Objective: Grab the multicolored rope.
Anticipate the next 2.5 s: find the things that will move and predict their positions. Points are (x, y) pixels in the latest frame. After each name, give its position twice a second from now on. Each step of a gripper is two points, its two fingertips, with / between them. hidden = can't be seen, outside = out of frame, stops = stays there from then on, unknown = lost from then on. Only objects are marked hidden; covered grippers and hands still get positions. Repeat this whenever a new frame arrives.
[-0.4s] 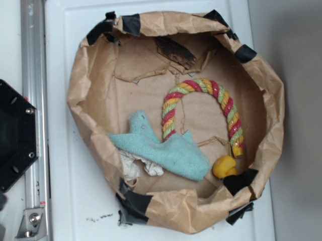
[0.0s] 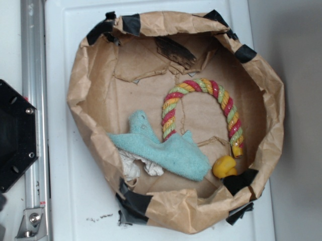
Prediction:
multicolored rope: (204, 110) (204, 110) (204, 110) (204, 110) (205, 108) (208, 102)
black robot gripper: outside (112, 114)/(117, 80) (153, 113)/(159, 80) (181, 106)/(190, 74) (204, 96)/(213, 70) (217, 83)/(223, 70)

